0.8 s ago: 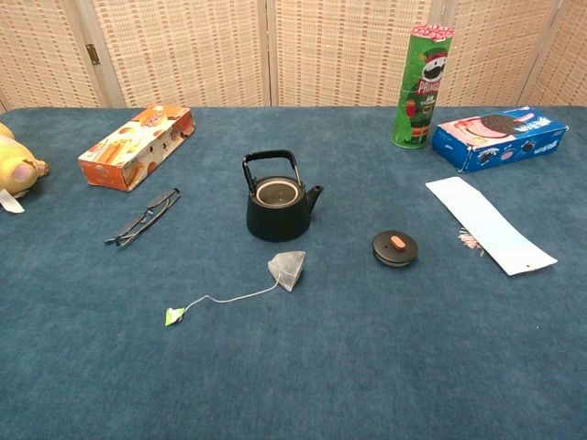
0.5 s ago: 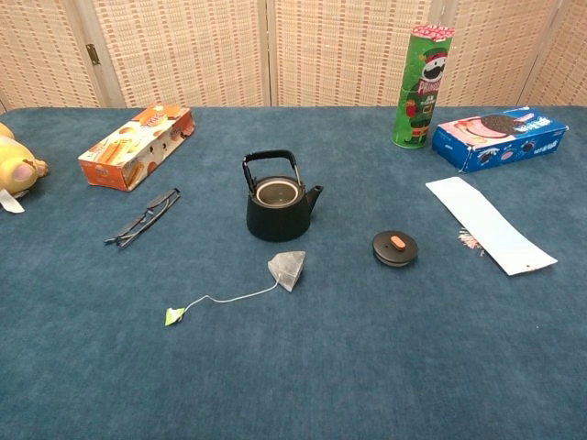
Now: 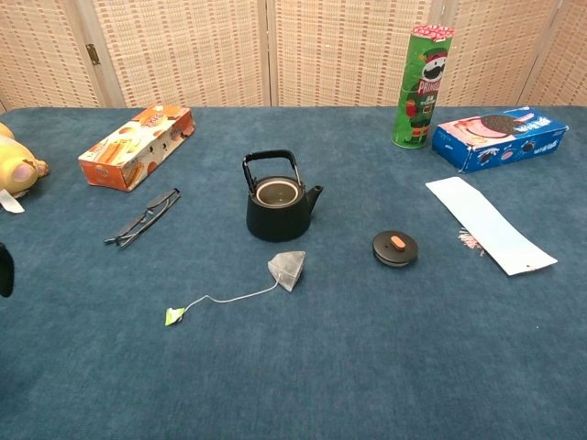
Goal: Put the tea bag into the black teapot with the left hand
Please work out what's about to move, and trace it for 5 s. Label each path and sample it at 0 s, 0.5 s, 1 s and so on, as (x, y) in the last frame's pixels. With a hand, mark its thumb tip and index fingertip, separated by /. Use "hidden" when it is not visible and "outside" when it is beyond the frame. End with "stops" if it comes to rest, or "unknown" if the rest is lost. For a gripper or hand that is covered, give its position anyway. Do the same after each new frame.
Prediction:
tea bag with string and green tag: (287, 269) (287, 269) (287, 269) (287, 269) (287, 269) (286, 270) (280, 272) (264, 279) (191, 229) (214, 199) (238, 182)
left robot hand: (0, 337)/(6, 294) (114, 334)/(124, 299) (161, 323)/(172, 295) (168, 330)/(179, 301) (177, 321)/(186, 306) (178, 319)/(178, 310) (164, 302)/(160, 296) (162, 241)/(156, 234) (185, 147)/(179, 139) (214, 88)/(209, 79) (243, 77)/(238, 69)

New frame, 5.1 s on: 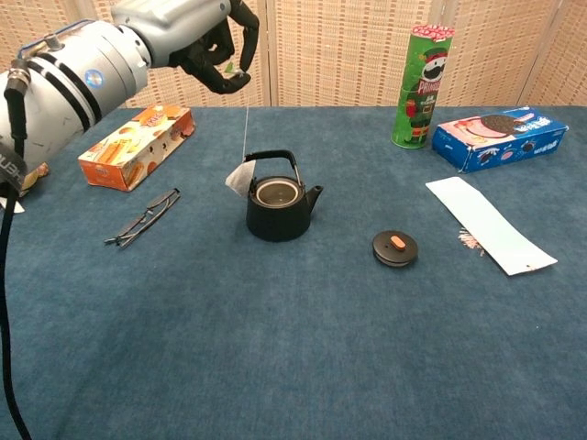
tea bag with string and green tag: (241, 179) (262, 182) (276, 187) (276, 189) (277, 191) stops
left robot hand: (249, 77)/(244, 69) (246, 98)/(242, 90) (247, 157)/(243, 150) (236, 259)/(236, 249) (233, 259)/(249, 233) (220, 257)/(253, 199) (232, 244)/(271, 177) (245, 245)/(283, 186) (248, 248)/(285, 194) (248, 258)/(281, 201) (225, 230)/(261, 167)

